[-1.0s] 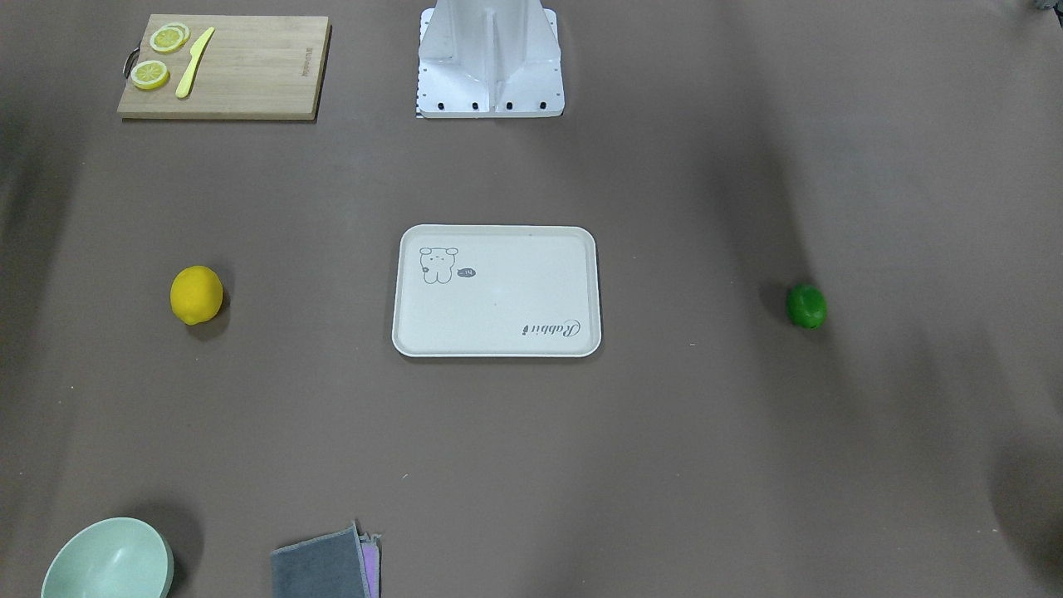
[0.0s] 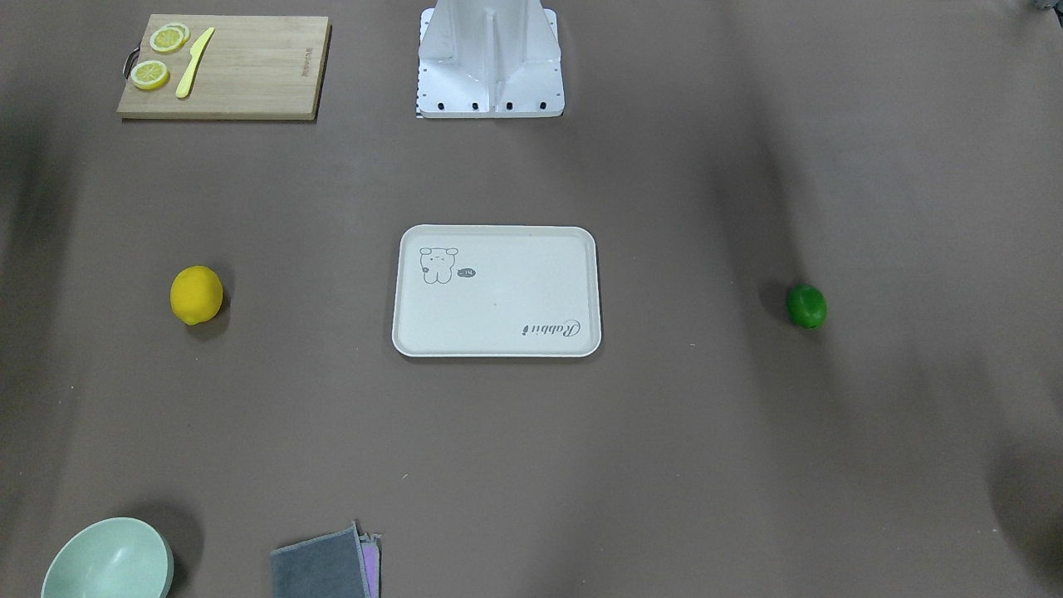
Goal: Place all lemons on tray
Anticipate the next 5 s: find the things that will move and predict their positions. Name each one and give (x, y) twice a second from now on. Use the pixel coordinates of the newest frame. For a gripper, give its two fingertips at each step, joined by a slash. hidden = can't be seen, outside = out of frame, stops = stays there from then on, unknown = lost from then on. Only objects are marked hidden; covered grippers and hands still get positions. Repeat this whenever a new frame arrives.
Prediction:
yellow lemon: (196, 294) (196, 294) (196, 294) (196, 294) (198, 295) (213, 301) (228, 307) (253, 311) (338, 305) (407, 300) (427, 299)
green lime: (806, 306) (806, 306) (806, 306) (806, 306) (806, 306) (806, 306) (806, 306) (804, 305) (796, 300) (764, 293) (659, 281)
robot's left gripper: outside outside (1036, 283)/(971, 273) (922, 292)/(863, 292) (871, 297)/(817, 300) (847, 306)/(794, 308) (824, 302)/(772, 303) (821, 302)/(772, 304) (807, 305)/(779, 305) (777, 290)/(747, 289) (667, 278)/(636, 274)
robot's right gripper: outside outside (109, 276)/(43, 284) (192, 284)/(130, 296) (218, 287)/(158, 299) (229, 283)/(172, 295) (229, 289)/(190, 297) (280, 301)/(239, 310) (373, 290)/(333, 301) (431, 286)/(393, 301) (448, 283)/(410, 299)

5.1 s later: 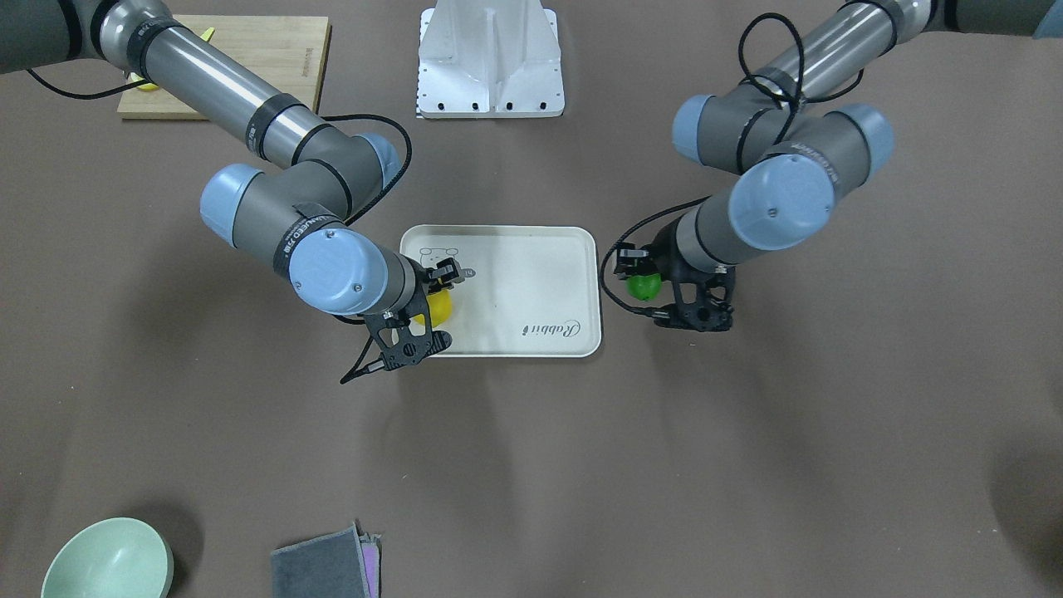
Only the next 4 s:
green lime: (644, 279) (603, 280) (562, 282) (543, 282) stops
robot's left gripper: (652, 277)/(621, 273) (575, 274)/(545, 270) (553, 279)/(524, 276) (575, 286)/(528, 282) (683, 315)/(624, 318) (873, 323)/(805, 326) (1057, 294)/(984, 298) outside outside
robot's right gripper: (448, 283)/(408, 299) (440, 293)/(384, 314) (372, 322)/(314, 341) (261, 316)/(205, 338) (148, 271)/(89, 292) (45, 251)/outside outside outside outside

